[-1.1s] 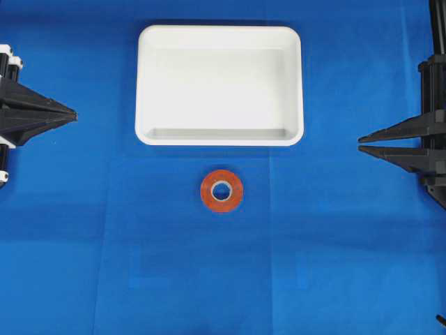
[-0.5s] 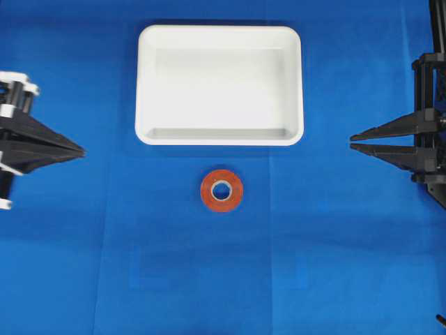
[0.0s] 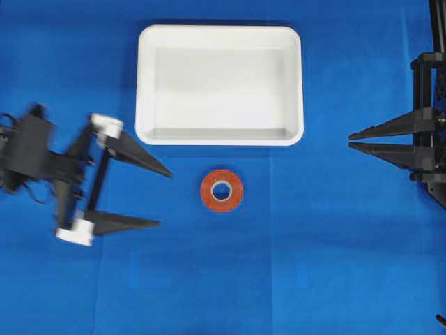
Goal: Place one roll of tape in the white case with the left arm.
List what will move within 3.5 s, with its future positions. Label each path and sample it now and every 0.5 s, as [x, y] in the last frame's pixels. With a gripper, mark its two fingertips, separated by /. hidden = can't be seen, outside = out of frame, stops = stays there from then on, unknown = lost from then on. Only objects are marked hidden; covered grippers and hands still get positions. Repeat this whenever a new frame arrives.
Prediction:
orange tape roll: [222, 191] [222, 191] [222, 191] [221, 182] [218, 144] [216, 105] [215, 93] [216, 96]
left gripper: [172, 175]/[160, 223] [219, 197]/[214, 239] [226, 180]/[222, 227] [226, 166]/[225, 215] [222, 126]/[222, 172] [217, 85]/[219, 128] [215, 72]/[219, 118] [215, 73]/[220, 124]
right gripper: [348, 137]/[348, 144] [345, 136]/[345, 144] [341, 138]/[341, 145] [339, 139]/[339, 146] [337, 140]/[337, 147] stops

